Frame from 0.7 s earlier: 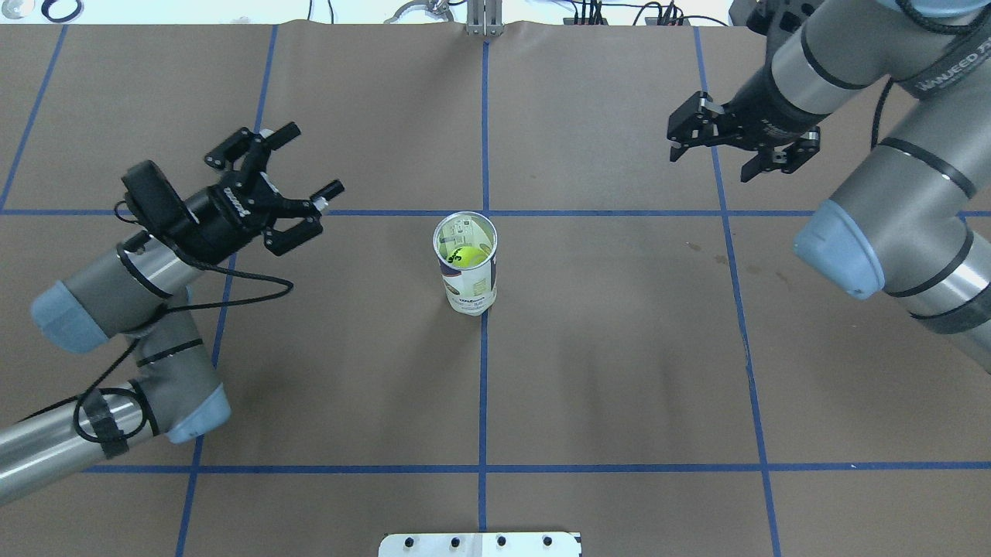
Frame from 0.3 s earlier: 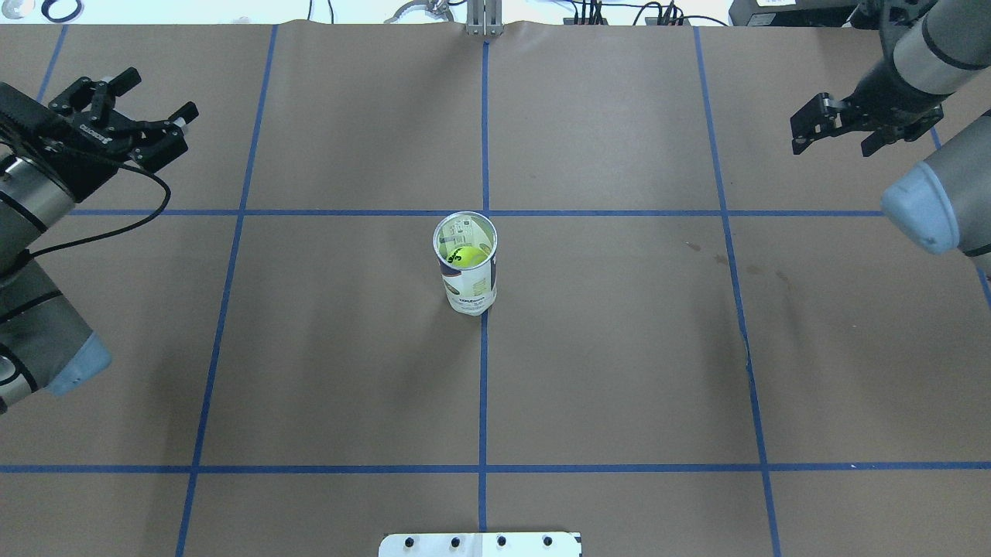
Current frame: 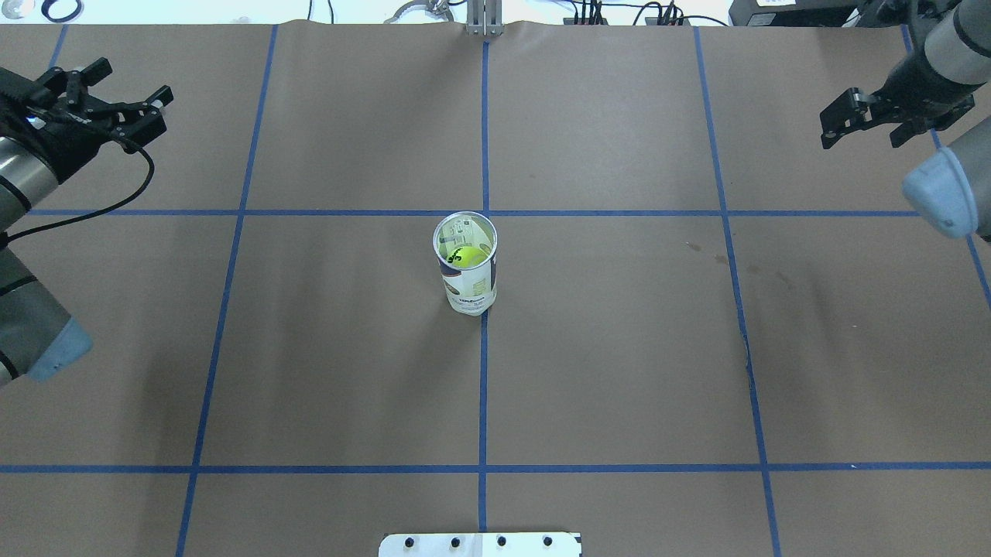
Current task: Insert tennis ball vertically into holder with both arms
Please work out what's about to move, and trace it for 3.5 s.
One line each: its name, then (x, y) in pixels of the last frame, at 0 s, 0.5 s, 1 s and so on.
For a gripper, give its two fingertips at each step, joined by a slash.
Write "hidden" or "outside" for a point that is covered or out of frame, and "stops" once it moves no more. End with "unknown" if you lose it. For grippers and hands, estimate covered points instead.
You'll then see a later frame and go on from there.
robot's left gripper: (90, 63)/(151, 87) (39, 79)/(98, 99) outside/(46, 124) outside/(3, 123) outside outside stops
robot's right gripper: (836, 143)/(899, 139) (863, 134)/(926, 128) (888, 129)/(951, 120) (921, 131)/(983, 118) (959, 136)/outside (976, 143)/outside (978, 143)/outside (982, 137)/outside

